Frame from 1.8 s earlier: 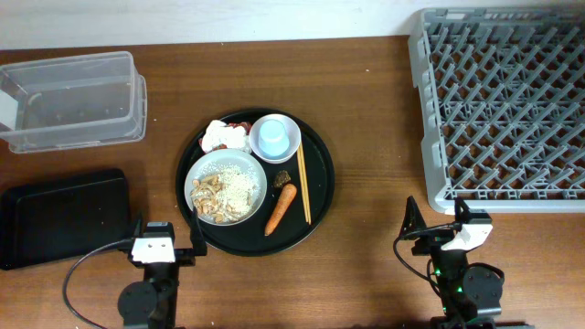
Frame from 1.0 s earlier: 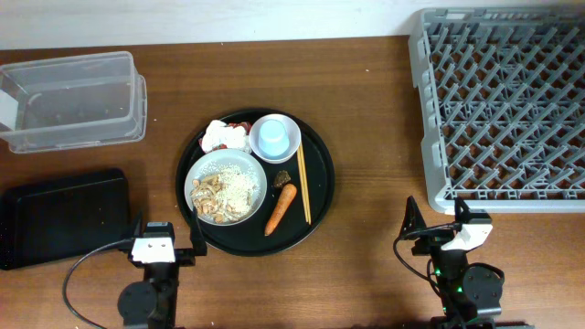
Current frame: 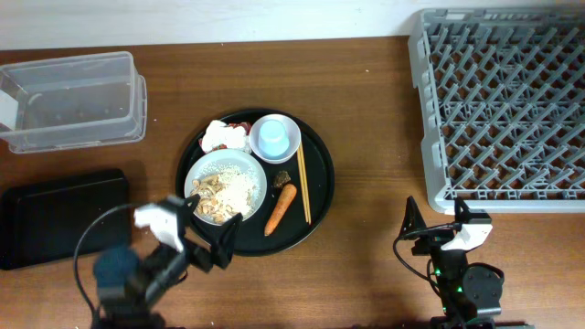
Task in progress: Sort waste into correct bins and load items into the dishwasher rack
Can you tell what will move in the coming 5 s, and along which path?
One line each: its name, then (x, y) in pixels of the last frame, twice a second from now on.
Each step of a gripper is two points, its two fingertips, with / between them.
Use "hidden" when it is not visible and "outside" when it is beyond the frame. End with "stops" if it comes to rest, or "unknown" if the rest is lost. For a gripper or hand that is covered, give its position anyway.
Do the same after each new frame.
pale grey plate: (226, 186) (226, 186) (226, 186) (226, 186) (226, 186) (226, 186) (226, 186) (226, 186) (223, 186) (220, 187) (214, 188)
robot's left gripper: (200, 196)/(239, 212) (217, 172)/(251, 173) (233, 161)/(279, 171) (230, 178)/(273, 185) (244, 187)/(271, 193) (247, 189)/(268, 193) (250, 189)/(269, 192) (263, 193)/(279, 197) (257, 192)/(269, 195) (258, 193)/(258, 193) (255, 197)/(255, 197)

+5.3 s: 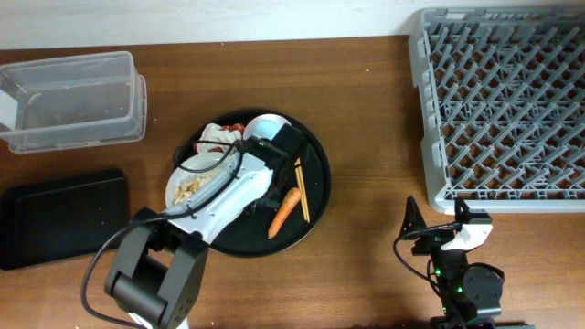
pale grey plate: (207, 190) (173, 173) (139, 155) (101, 172) (64, 189) (66, 184) (74, 175) (74, 174) (57, 183) (66, 170) (88, 144)
rice and food scraps: (205, 195) (171, 180) (137, 164) (103, 183) (69, 201) (74, 213) (79, 214) stops
robot's left gripper: (248, 195)/(248, 195) (239, 183)/(239, 183) (188, 149)/(188, 149) (123, 145)/(123, 145) (85, 150)/(85, 150) (67, 149)/(67, 149) (59, 143)/(59, 143) (52, 143)/(52, 143) (12, 160)/(12, 160) (13, 162)/(13, 162) (57, 122)/(57, 122)

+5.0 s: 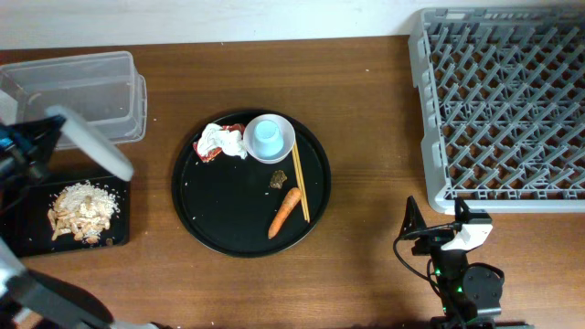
pale grey plate: (90, 143) (149, 163) (187, 180) (207, 182) (212, 184) (218, 185) stops
robot's left gripper: (64, 119)/(64, 119) (186, 153)/(186, 153) (232, 157)/(232, 157) (249, 174)/(249, 174) (253, 172)/(253, 172) (252, 176)/(255, 176) (251, 152)/(256, 151) (233, 140)/(278, 134) (246, 167)/(291, 170) (267, 189)/(299, 197) (270, 208)/(297, 216)

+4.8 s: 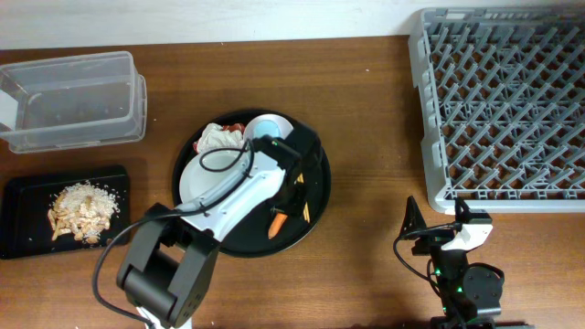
carrot: (284, 212) (284, 212) (286, 214) (280, 211) (200, 170) (117, 181) (74, 201) (69, 208) (73, 207) (77, 207) (78, 207)
robot's left gripper: (267, 203)/(295, 211) (279, 209)/(302, 217) (280, 207)/(295, 212) (277, 211)/(286, 215) (198, 154)/(208, 152) (82, 176)/(88, 167) (59, 211)/(64, 202) (62, 208)/(67, 199) (71, 216)/(80, 197) (59, 196)/(69, 173) (167, 156)/(191, 135)

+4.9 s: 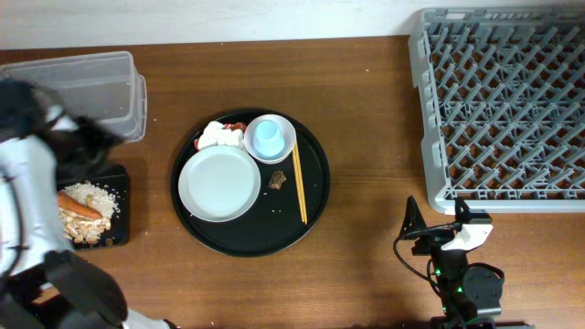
brown food lump: (277, 180) hidden hidden hidden hidden hidden hidden hidden hidden hidden (60, 200)
crumpled napkin and red wrapper: (221, 138) (221, 138) (221, 138) (221, 138) (221, 138) (221, 138) (222, 137) (230, 129) stops
robot's left gripper: (117, 161)/(132, 138) (253, 171)/(276, 169) (271, 180)/(293, 184) (268, 175)/(289, 180) (267, 179)/(288, 184) (270, 179)/(288, 183) (275, 180)/(287, 183) (270, 189)/(278, 192) (222, 155)/(231, 155) (84, 160)/(91, 152) (51, 213)/(56, 205)

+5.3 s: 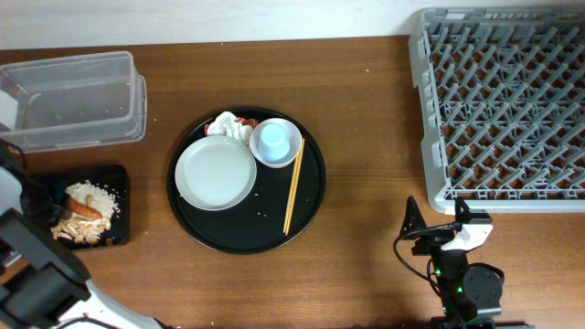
carrot: (78, 207) (87, 193) stops
robot's left gripper: (63, 219)/(67, 211) (65, 239)/(81, 204) (70, 196)/(79, 162) (174, 146)/(205, 130) (232, 131)/(276, 127) (227, 134)/(261, 133) (196, 90)/(241, 87) (213, 115)/(241, 109) (218, 130)/(242, 119) (229, 129)/(250, 120) (226, 129)/(246, 120)

